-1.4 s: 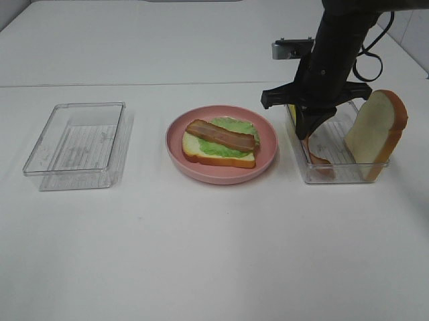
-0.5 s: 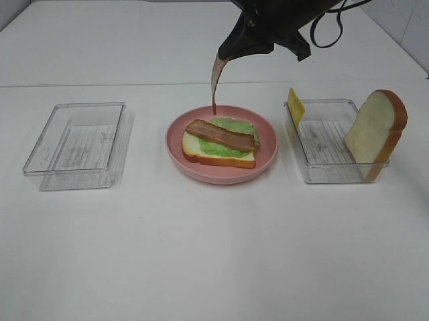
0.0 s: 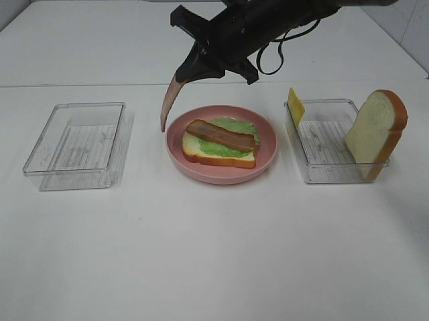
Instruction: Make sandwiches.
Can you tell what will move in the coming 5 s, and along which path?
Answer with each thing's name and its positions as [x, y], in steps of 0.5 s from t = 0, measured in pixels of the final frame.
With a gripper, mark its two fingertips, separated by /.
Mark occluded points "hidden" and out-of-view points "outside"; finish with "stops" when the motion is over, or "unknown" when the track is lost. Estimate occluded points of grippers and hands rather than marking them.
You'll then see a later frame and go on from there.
bacon strip: [170, 102] [185, 113] [199, 125] [209, 131] [215, 133] [219, 136] stops
black gripper: [176, 79]/[180, 82] [196, 96]/[200, 99] [216, 113]/[220, 115] [226, 118]/[229, 120] [225, 119]/[242, 118] [217, 106]/[258, 104] [238, 91]/[289, 92] [272, 80]/[324, 85] [268, 99]/[316, 104] [269, 107]/[311, 111] [277, 108]/[306, 111]

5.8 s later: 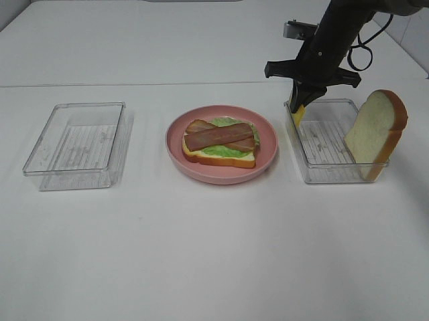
yellow cheese slice: [297, 108] [281, 60] [225, 71] [195, 107] [204, 121] [211, 130] [218, 133] [224, 136] stops
black gripper: [293, 112]/[298, 110] [280, 53]/[284, 54] [227, 62]/[231, 66] [193, 100]/[197, 104] [203, 115]/[207, 118] [214, 123]/[223, 126] [217, 117]/[240, 124] [225, 103]/[264, 112] [268, 71]/[326, 72] [338, 75]/[406, 69] [349, 98]/[412, 98]

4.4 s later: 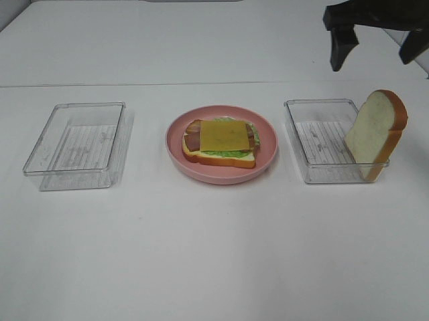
plain bread slice: [376, 134] [376, 134] [376, 134] [375, 134] [343, 123] [295, 106] [247, 89] [222, 97] [205, 115] [209, 121] [215, 126]
black gripper: [336, 71]/[405, 64] [347, 93]/[411, 93] [358, 116]/[418, 122] [369, 126]/[401, 124] [342, 118]/[364, 115] [296, 101]/[317, 101] [250, 84]/[271, 87] [225, 91]/[245, 96] [208, 107]/[228, 113] [210, 114]/[233, 120] [218, 109]/[256, 117]

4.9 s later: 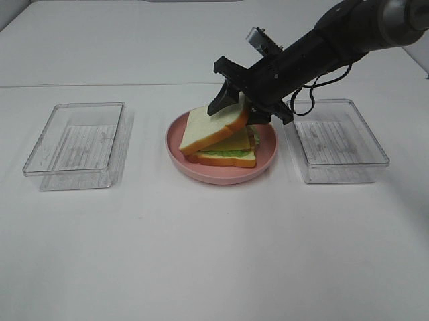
plain bread slice: [214, 125] [217, 128] [221, 132] stops
black gripper: [209, 114]/[245, 123] [243, 95]/[286, 99] [276, 76]/[327, 75] [321, 76]/[369, 74] [373, 88]/[412, 89] outside outside outside outside outside outside

